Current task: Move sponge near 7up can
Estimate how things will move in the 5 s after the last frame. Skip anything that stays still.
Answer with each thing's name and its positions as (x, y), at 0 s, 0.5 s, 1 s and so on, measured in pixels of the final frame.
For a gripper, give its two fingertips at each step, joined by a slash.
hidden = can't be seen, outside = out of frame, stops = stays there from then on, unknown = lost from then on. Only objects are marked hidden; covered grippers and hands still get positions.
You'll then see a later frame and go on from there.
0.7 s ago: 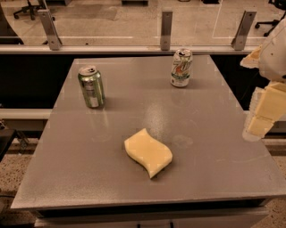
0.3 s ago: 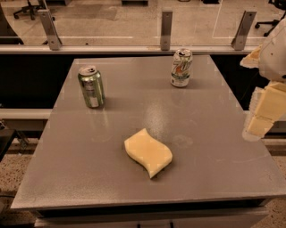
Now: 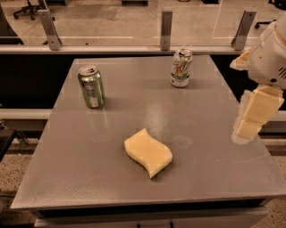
yellow sponge: (148, 152) (148, 152) (148, 152) (148, 152) (147, 151) (147, 149) (150, 143) (164, 121) (175, 104) (183, 93) (188, 90)
robot gripper: (240, 141)/(231, 66) (211, 154)/(203, 79) (189, 169)/(181, 94) (173, 179)/(166, 110) (166, 176)/(161, 122) (158, 173)/(156, 134) (159, 164)/(157, 134) (173, 138)/(170, 116) (183, 119)/(181, 101) (191, 106)/(190, 91) (194, 102)/(195, 88)

